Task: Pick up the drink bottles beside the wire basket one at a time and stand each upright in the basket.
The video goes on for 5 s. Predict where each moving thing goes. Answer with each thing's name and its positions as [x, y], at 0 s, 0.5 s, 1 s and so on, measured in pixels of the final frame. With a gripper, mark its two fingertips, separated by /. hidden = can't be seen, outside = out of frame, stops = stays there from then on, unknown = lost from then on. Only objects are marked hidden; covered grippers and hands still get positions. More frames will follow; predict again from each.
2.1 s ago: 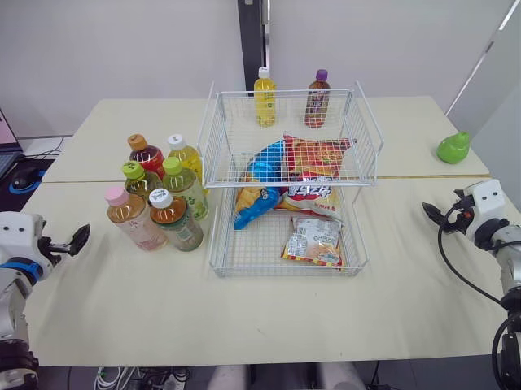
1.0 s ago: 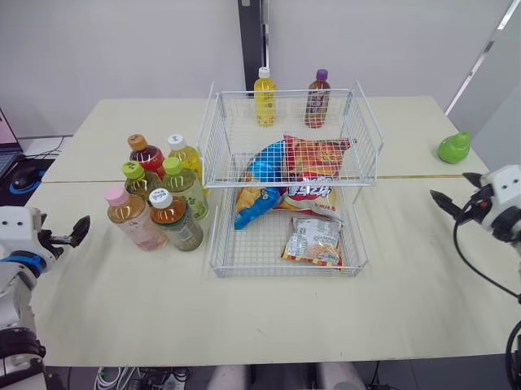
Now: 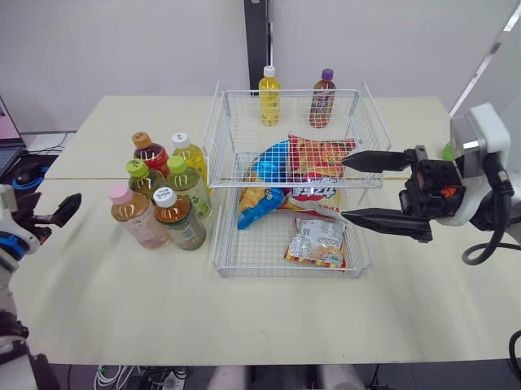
pink-capped tea bottle: [141, 218] [141, 218] [141, 218] [141, 218] [140, 220] [139, 224] [96, 189] [170, 99] [282, 53] [338, 78] [337, 84]
left gripper: [42, 193]/[81, 193] [31, 197]/[74, 201] [57, 198]/[99, 205] [94, 186]/[131, 197] [115, 182]/[143, 193] [124, 186]/[141, 193] [81, 135]/[96, 144] outside outside [359, 19]/[373, 33] [305, 14]/[325, 23]
right gripper: [341, 162]/[340, 214] [330, 158]/[333, 210] [324, 134]/[329, 190] [319, 125]/[324, 183] [319, 127]/[322, 184] [320, 128]/[322, 184] [316, 124]/[316, 180] [333, 120]/[324, 172] [361, 119]/[339, 166] [385, 120]/[352, 164] [381, 119]/[349, 163]

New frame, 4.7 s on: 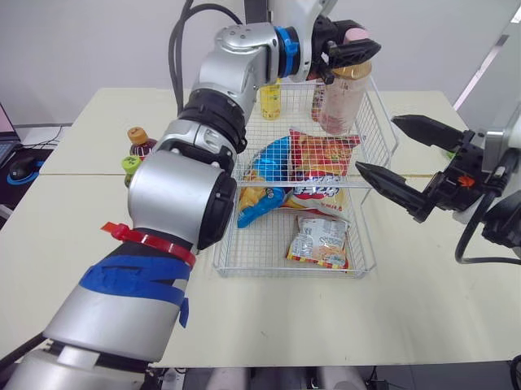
pink-capped tea bottle: [344, 85] [331, 83] [333, 84] [343, 87] [338, 86] [332, 85] [330, 85] stops
dark green tea bottle with green cap: [151, 188] hidden hidden [160, 185] [158, 185] [151, 187] [149, 188] [147, 191] [113, 159] [130, 82] [233, 39]
amber tea bottle with white cap: hidden [175, 219] [178, 217] [186, 213] [183, 214] [178, 216] stops
pale green plum drink bottle: hidden [182, 186] [186, 185] [195, 182] [192, 182] [187, 184] stops
left gripper: [366, 28]/[381, 46] [264, 5]/[287, 8] [122, 121]/[154, 123] [0, 250]/[39, 256] [47, 188]/[94, 194] [94, 157]/[138, 165] [123, 153]/[151, 160] [130, 158]/[148, 162] [91, 112]/[109, 120] [52, 64]/[72, 76] outside
right gripper: [391, 119]/[355, 163] [375, 119]/[345, 163] [329, 119]/[313, 167] [285, 121]/[283, 171] [294, 118]/[290, 168] [304, 116]/[295, 167] [309, 116]/[297, 167] [308, 117]/[297, 168] [308, 121]/[299, 171] [321, 116]/[310, 166] [351, 108]/[329, 156]

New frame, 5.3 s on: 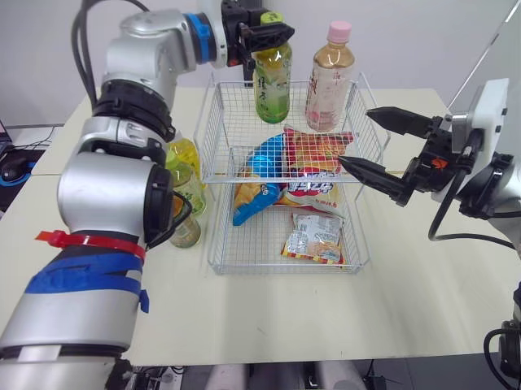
pink-capped tea bottle: [330, 80] [330, 80] [331, 82] [331, 84] [331, 85] [326, 85] stops
dark green tea bottle with green cap: [273, 71] [289, 80] [291, 81] [293, 83] [294, 84] [289, 84] [284, 84] stops
red bottle with orange cap: hidden hidden hidden hidden [152, 155] [149, 156] [146, 157] [148, 156] [144, 157] [142, 158] [111, 124]
left gripper: [278, 14]/[295, 30] [296, 22]/[313, 37] [190, 81]/[208, 93] [85, 140]/[104, 149] [6, 185]/[27, 191] [36, 173]/[67, 180] [66, 162]/[107, 170] [94, 139]/[134, 147] [110, 130]/[148, 135] [122, 127]/[143, 130] [92, 79]/[109, 84]
right gripper: [366, 112]/[338, 158] [370, 114]/[340, 158] [338, 118]/[320, 166] [307, 122]/[300, 173] [284, 125]/[285, 178] [296, 125]/[291, 177] [307, 125]/[298, 175] [311, 123]/[301, 173] stops

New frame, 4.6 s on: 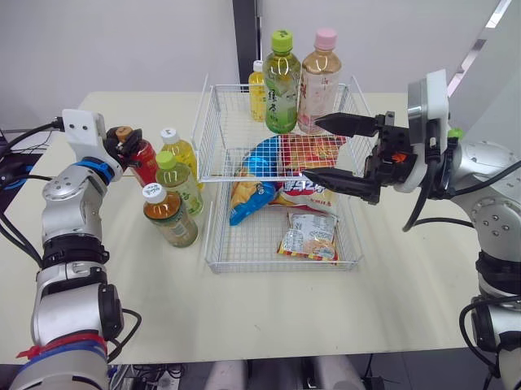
pink-capped tea bottle: [320, 84] [324, 82] [323, 79] [313, 77] [313, 78] [313, 79] [309, 79] [308, 81] [318, 86] [315, 86] [313, 86]
dark green tea bottle with green cap: [282, 84] [285, 82] [283, 80] [274, 78] [274, 78] [274, 79] [269, 80] [269, 81] [280, 85] [278, 86] [275, 86]
red bottle with orange cap: [142, 158] [103, 115] [117, 72] [208, 28] [218, 50] [229, 72] [229, 82] [230, 83] [242, 86] [240, 88] [237, 87]
left gripper: [124, 127]/[141, 129] [84, 67]/[102, 73] [60, 31]/[78, 39] outside outside [230, 18]/[258, 43] [158, 48]/[191, 69] [43, 122]/[88, 135] [33, 220]/[84, 228] [93, 219]/[137, 230] [129, 198]/[168, 210]
right gripper: [314, 121]/[301, 172] [314, 121]/[302, 171] [317, 115]/[304, 166] [326, 103]/[309, 154] [328, 105]/[310, 155] [330, 107]/[311, 156] [320, 112]/[305, 161] [298, 126]/[293, 176] [282, 148]/[288, 202] [285, 134]/[287, 187] [289, 121]/[287, 174]

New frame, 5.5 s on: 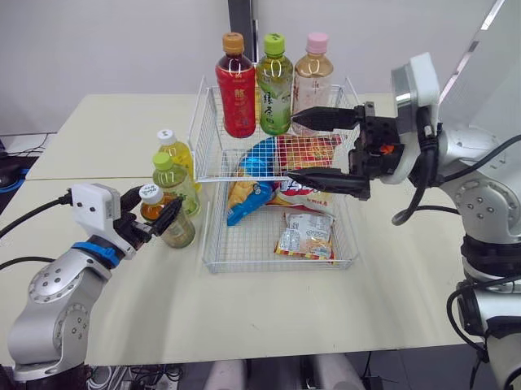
red bottle with orange cap: [236, 87] [236, 87] [235, 85] [232, 83] [231, 82] [232, 82] [231, 82] [229, 83] [226, 83] [239, 85] [239, 88]
amber tea bottle with white cap: [168, 217] [168, 217] [119, 189] [164, 110] [238, 75] [312, 97] [317, 105] [314, 106] [310, 106] [320, 108] [318, 111]
left gripper: [145, 186]/[182, 197] [154, 183]/[173, 188] [109, 141]/[125, 151] [145, 53]/[163, 57] [234, 12]/[247, 19] [336, 39]/[345, 56] [298, 56]/[315, 73] [193, 66]/[223, 84] [87, 76]/[130, 95] [43, 231]/[95, 236] [72, 198]/[121, 206]
right gripper: [291, 119]/[286, 174] [295, 121]/[289, 175] [296, 119]/[289, 173] [309, 112]/[297, 164] [332, 110]/[314, 159] [355, 114]/[332, 161] [348, 120]/[327, 167] [327, 126]/[313, 175] [306, 132]/[300, 184] [286, 131]/[281, 184] [284, 101]/[278, 158]

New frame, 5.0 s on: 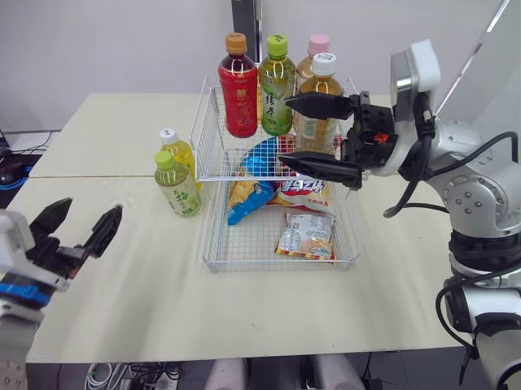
pink-capped tea bottle: [313, 87] [309, 85] [309, 85] [309, 85] [309, 85] [313, 84] [310, 81] [310, 81] [309, 81] [306, 82] [302, 82]
dark green tea bottle with green cap: [277, 86] [272, 86] [272, 86] [272, 86] [273, 85] [275, 84] [272, 81] [271, 81] [271, 81] [268, 82] [264, 82]
red bottle with orange cap: [239, 88] [234, 87] [234, 87] [234, 87] [234, 87] [236, 85] [233, 82] [232, 82] [231, 83] [227, 84] [223, 85]
amber tea bottle with white cap: [318, 111] [313, 110] [313, 110] [314, 110] [316, 109] [318, 108] [316, 105] [314, 105] [313, 105] [309, 106] [305, 107]
pale green plum drink bottle: [178, 184] [173, 185] [173, 185] [174, 186] [164, 176] [112, 127] [184, 59] [216, 77] [248, 95] [264, 106] [260, 106]
left gripper: [72, 198]/[121, 206] [129, 160]/[170, 167] [145, 156]/[182, 163] [153, 154]/[180, 160] [148, 138]/[166, 143] [94, 63]/[112, 76] [159, 0]/[179, 0] [203, 11]/[225, 24] [247, 22]/[271, 47] [219, 39]/[249, 68] [137, 54]/[175, 77]
right gripper: [284, 101]/[278, 158] [290, 101]/[281, 155] [291, 103]/[280, 158] [292, 103]/[280, 156] [292, 105]/[279, 155] [286, 111]/[274, 159] [284, 112]/[272, 160] [293, 111]/[278, 160] [301, 111]/[285, 160] [302, 113]/[286, 163] [296, 118]/[282, 167]

